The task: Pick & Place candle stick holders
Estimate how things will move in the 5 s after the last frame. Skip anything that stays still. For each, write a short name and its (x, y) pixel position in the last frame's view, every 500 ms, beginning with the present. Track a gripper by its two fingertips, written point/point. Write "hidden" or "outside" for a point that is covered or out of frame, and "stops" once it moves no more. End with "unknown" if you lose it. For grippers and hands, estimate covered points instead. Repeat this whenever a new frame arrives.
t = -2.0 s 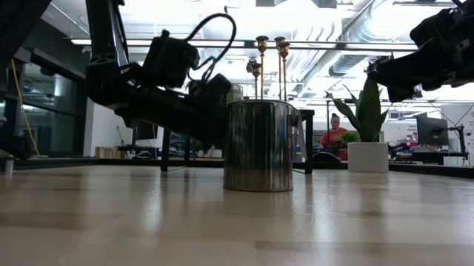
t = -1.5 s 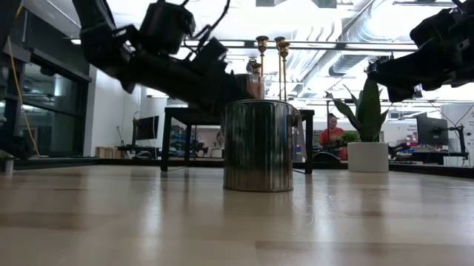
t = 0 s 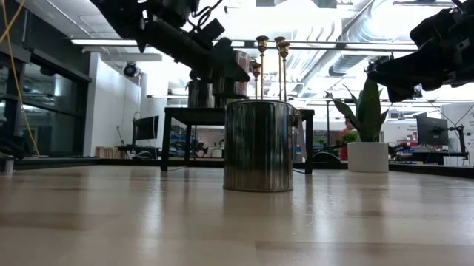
metal can with red label: (231, 74) (231, 78) (230, 83) (229, 88) stops
robot's left gripper: (235, 81)/(248, 77) (239, 84)/(247, 82) (237, 91)/(246, 90) (234, 93)/(245, 92) (234, 95)/(245, 94) (233, 95)/(245, 94) (233, 91)/(246, 91) (233, 87)/(247, 86) (236, 81)/(250, 79) (236, 77)/(249, 76) (233, 68)/(247, 67)

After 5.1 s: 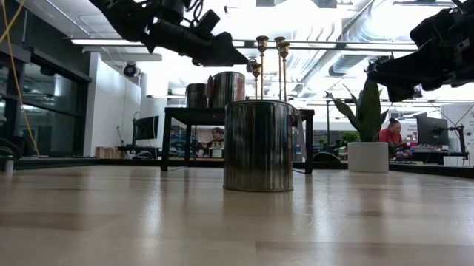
shiny metal can: (259, 146) (259, 146) (259, 146) (259, 146) (259, 146) (259, 146) (259, 146) (259, 146) (259, 146) (264, 146) (271, 145)
robot's left gripper: (233, 65)/(247, 63) (224, 51)/(236, 47) (228, 30)/(235, 22) (226, 29)/(228, 10) (211, 51)/(197, 24) (181, 100)/(155, 88) (198, 108)/(176, 101) (206, 124)/(190, 117) (224, 132)/(205, 131) (249, 134)/(237, 133) (270, 132)/(267, 127)

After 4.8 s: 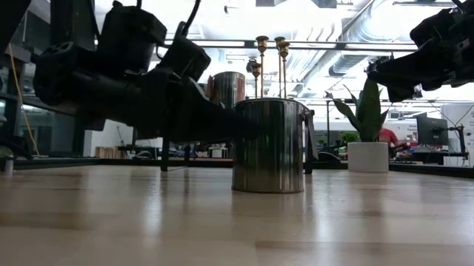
shiny metal can: (269, 146) (275, 145) (275, 145) (275, 145) (276, 145) (272, 122) (259, 86) (242, 67) (216, 62) (194, 66) (186, 71)
robot's left gripper: (262, 128)/(257, 122) (292, 131)/(294, 124) (303, 143)/(308, 141) (302, 145)/(308, 144) (302, 145)/(308, 142) (294, 125)/(303, 118) (279, 95)/(289, 84) (254, 72)/(266, 62) (231, 67)/(243, 59) (200, 70)/(210, 66) (199, 77)/(206, 73)

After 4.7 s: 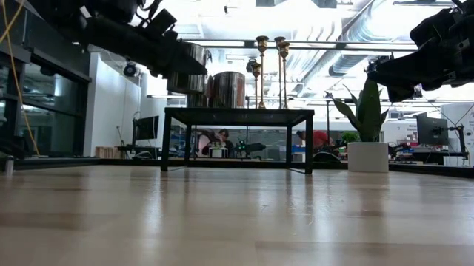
shiny metal can: (187, 68) (185, 74) (184, 77) (184, 78) (180, 84) (187, 86) (190, 88) (193, 89) stops
robot's left gripper: (198, 73)/(207, 69) (197, 79)/(204, 75) (194, 82)/(200, 79) (194, 84)/(201, 81) (188, 88)/(196, 87) (194, 90)/(203, 90) (198, 92)/(206, 91) (202, 93)/(209, 91) (202, 97)/(211, 93) (201, 97)/(211, 94) (203, 92)/(213, 87)

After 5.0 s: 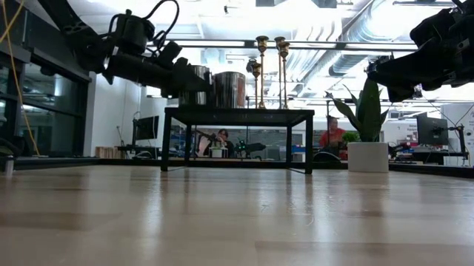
robot's left gripper: (203, 92)/(213, 87) (203, 95)/(212, 90) (201, 97)/(212, 91) (202, 93)/(213, 87) (205, 86)/(216, 79) (206, 80)/(217, 73) (204, 72)/(215, 64) (202, 60)/(211, 50) (196, 30)/(202, 17) (174, 28)/(175, 10) (146, 48)/(134, 22)

